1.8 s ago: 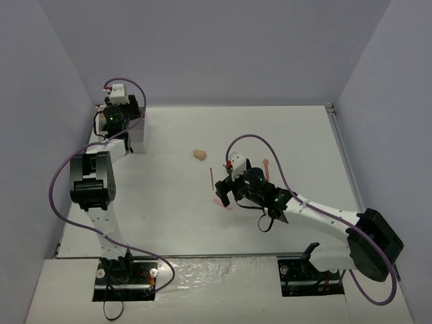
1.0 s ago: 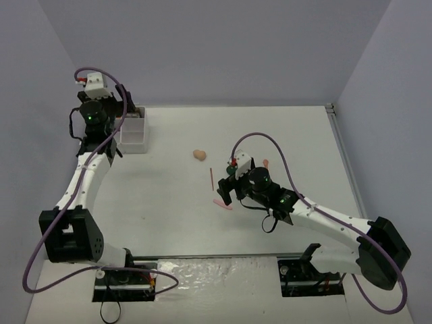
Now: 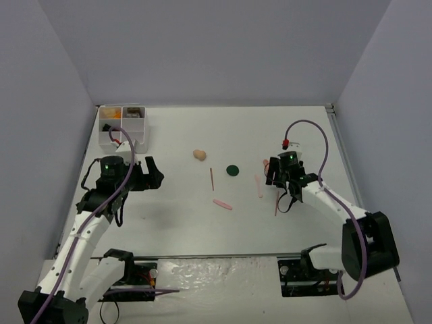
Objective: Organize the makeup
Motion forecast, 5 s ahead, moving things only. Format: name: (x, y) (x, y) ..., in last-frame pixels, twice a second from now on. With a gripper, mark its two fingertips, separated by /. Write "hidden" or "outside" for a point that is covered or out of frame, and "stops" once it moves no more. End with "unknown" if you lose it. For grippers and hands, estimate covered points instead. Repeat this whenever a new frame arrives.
coral powder brush: (267, 171) (267, 171) (255, 165) (244, 158) (202, 167) (194, 170) (193, 169) (188, 167) (184, 165) hidden hidden
robot's left gripper: (140, 176)/(162, 175) (141, 176)/(162, 175) (142, 177)/(163, 176) (161, 175)/(176, 173) (189, 169)/(200, 169) (191, 166)/(198, 166) (191, 165)/(197, 165) (194, 165)/(197, 165) (157, 142)/(159, 141) (130, 115)/(133, 114) (130, 110)/(132, 110)
robot's right gripper: (270, 178)/(286, 180) (265, 174)/(275, 174) (266, 175)/(270, 175) (249, 165)/(251, 165) (203, 175)/(204, 174) (196, 177)/(198, 175) (195, 176)/(196, 175) (190, 180)/(202, 172) (206, 179)/(227, 170) (231, 178)/(254, 169) (233, 177)/(257, 168)

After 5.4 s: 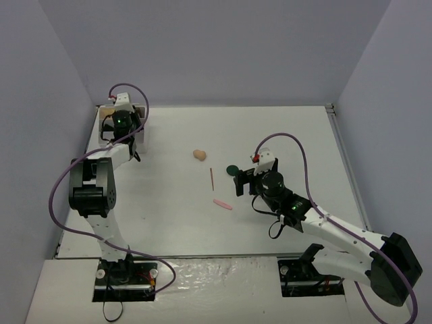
thin coral makeup brush: (212, 179) (212, 179) (212, 179) (212, 179) (212, 179) (211, 179) (203, 181) hidden hidden hidden hidden
robot's left gripper: (133, 119)/(137, 118) (134, 123)/(145, 122) (176, 136)/(196, 136) (193, 174)/(211, 175) (205, 178)/(218, 178) (209, 179)/(213, 179) (199, 182)/(201, 182) (159, 140)/(161, 140) (131, 122)/(132, 121) (129, 119)/(131, 118) (127, 120)/(137, 115)
robot's right gripper: (234, 178)/(258, 169) (235, 178)/(259, 170) (241, 175)/(266, 170) (245, 174)/(270, 171) stops

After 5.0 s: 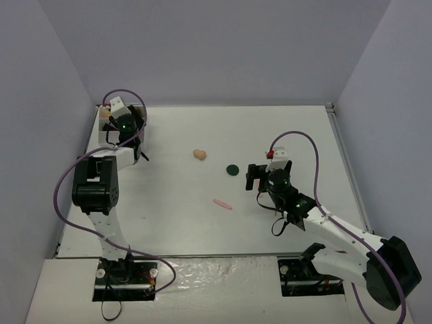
thin coral makeup brush: (277, 203) (277, 203) (277, 203) (276, 203) (272, 200) (254, 191) (216, 183) (208, 180) (205, 179) (200, 176) hidden
robot's left gripper: (127, 120)/(137, 115) (117, 114)/(135, 105) (116, 150)/(142, 145) (124, 181)/(150, 178) (123, 182)/(149, 179) (147, 177)/(167, 175) (186, 173)/(202, 175) (201, 173)/(211, 174) (208, 169)/(209, 170) (196, 162)/(198, 162) (137, 114)/(139, 114)
robot's right gripper: (247, 174)/(272, 172) (260, 181)/(283, 186) (264, 193)/(283, 200) (270, 203)/(281, 207) (272, 202)/(274, 203) (248, 192)/(249, 192) (211, 185)/(212, 185) (205, 182)/(206, 181) (205, 182)/(207, 181) (208, 179)/(232, 169) (236, 175)/(262, 169)

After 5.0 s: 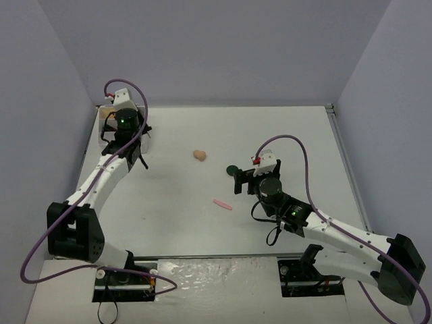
pale pink eyebrow razor: hidden hidden hidden hidden hidden hidden hidden (214, 178) (200, 176) (197, 177) (196, 178)
robot's left gripper: (140, 118)/(142, 118) (129, 114)/(131, 113) (121, 117)/(135, 109) (141, 117)/(162, 113) (143, 170)/(169, 171) (133, 182)/(160, 183) (135, 182)/(161, 184) (166, 179)/(186, 177) (187, 175)/(204, 174) (199, 170)/(201, 170) (180, 166)/(182, 166)
robot's right gripper: (235, 173)/(260, 167) (236, 180)/(260, 173) (235, 181)/(260, 173) (240, 179)/(264, 174) (254, 187)/(272, 187) (256, 193)/(267, 194) (255, 190)/(258, 190) (216, 186)/(219, 184) (202, 186)/(205, 185) (198, 187)/(201, 185) (198, 191)/(220, 177)

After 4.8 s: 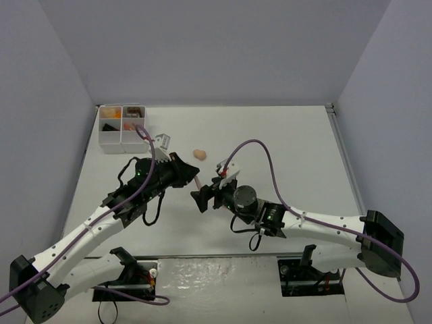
pink eyebrow razor: (223, 204) (223, 204) (223, 204) (223, 204) (223, 204) (223, 204) hidden (193, 202) (195, 199) stops
robot's left gripper: (196, 169)/(198, 169) (145, 148)/(147, 147) (107, 132)/(109, 131) (100, 127)/(102, 125) (94, 133)/(111, 121) (101, 126)/(121, 114) (141, 187)/(161, 180) (162, 194)/(180, 188) (181, 191)/(193, 189) (188, 189)/(193, 188) (192, 188)/(194, 187)
robot's right gripper: (191, 193)/(211, 180) (226, 173)/(250, 164) (236, 176)/(260, 169) (234, 180)/(258, 173) (230, 183)/(252, 174) (220, 204)/(235, 194) (213, 209)/(219, 205) (201, 213)/(204, 210) (194, 204)/(196, 201) (194, 200)/(196, 198) (193, 201)/(200, 194)

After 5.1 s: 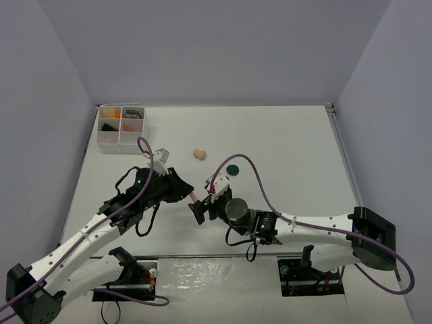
pink eyebrow razor: (192, 196) (149, 162) (128, 147) (113, 138) hidden hidden hidden hidden hidden hidden hidden
beige makeup sponge: (200, 155) (200, 155) (200, 155) (200, 155) (200, 155) (200, 155) (200, 155) (200, 155) (200, 155) (198, 157) (144, 132)
robot's left gripper: (189, 187)/(191, 187) (154, 157)/(156, 156) (101, 129)/(103, 128) (98, 122)/(101, 121) (95, 128)/(100, 124) (104, 125)/(119, 119) (172, 131)/(192, 130) (186, 155)/(200, 150) (192, 154)/(199, 151) (194, 154)/(195, 153) (140, 131)/(142, 130)
robot's right gripper: (189, 204)/(207, 189) (211, 184)/(234, 171) (233, 176)/(257, 168) (235, 174)/(260, 167) (236, 174)/(260, 168) (237, 175)/(261, 169) (241, 173)/(265, 168) stops

